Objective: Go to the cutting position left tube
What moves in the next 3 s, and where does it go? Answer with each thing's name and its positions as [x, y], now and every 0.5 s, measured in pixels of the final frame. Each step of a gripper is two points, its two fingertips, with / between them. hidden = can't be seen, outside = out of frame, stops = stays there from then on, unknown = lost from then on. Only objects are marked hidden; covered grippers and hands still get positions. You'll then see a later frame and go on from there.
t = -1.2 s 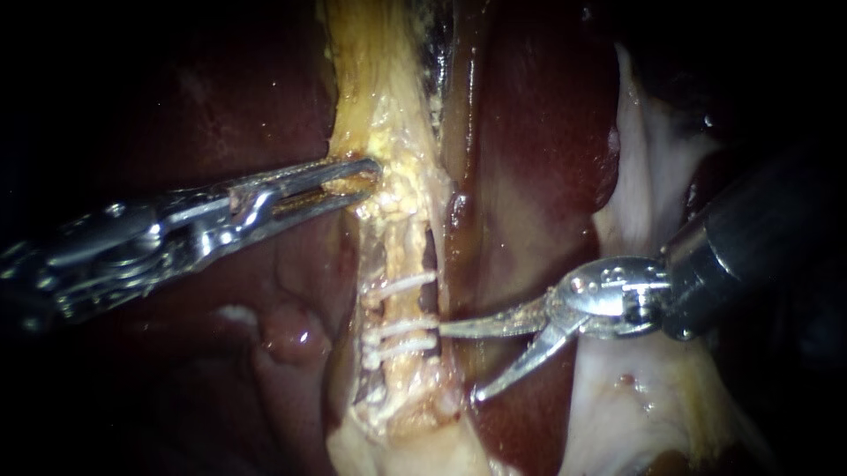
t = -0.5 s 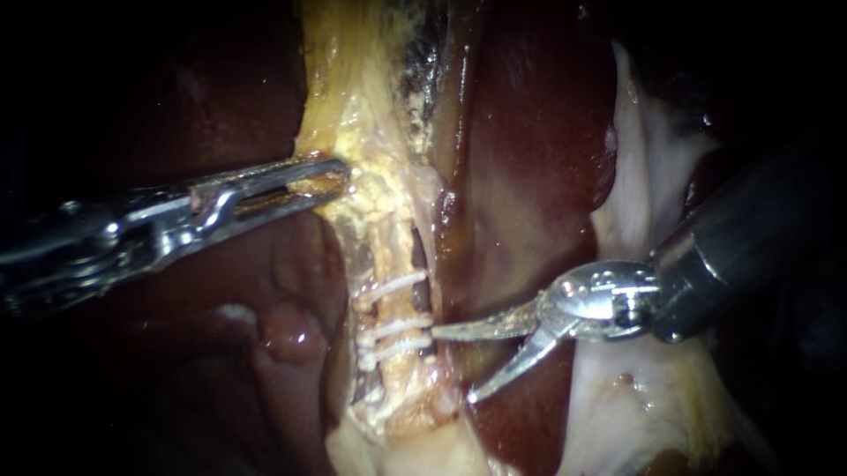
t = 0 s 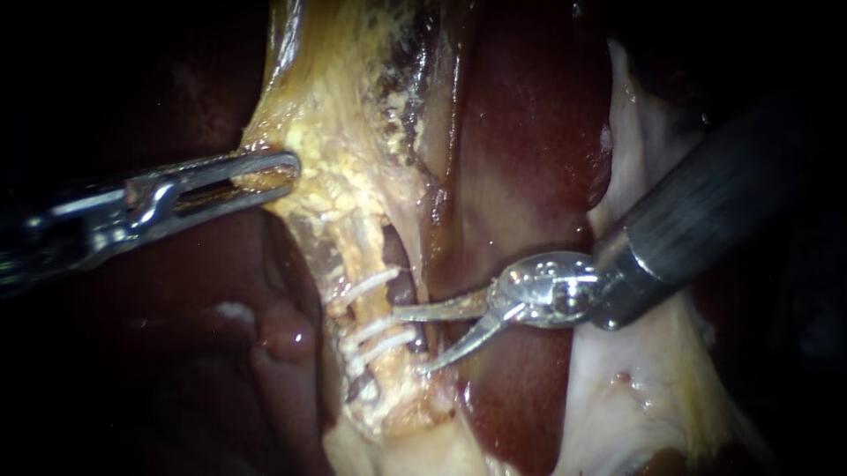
right gripper: [393, 313]/[423, 370] [388, 287]/[408, 342] [379, 297]/[385, 353] [370, 307]/[363, 363] [359, 314]/[340, 369] [338, 310]/[313, 359] [322, 307]/[291, 350]

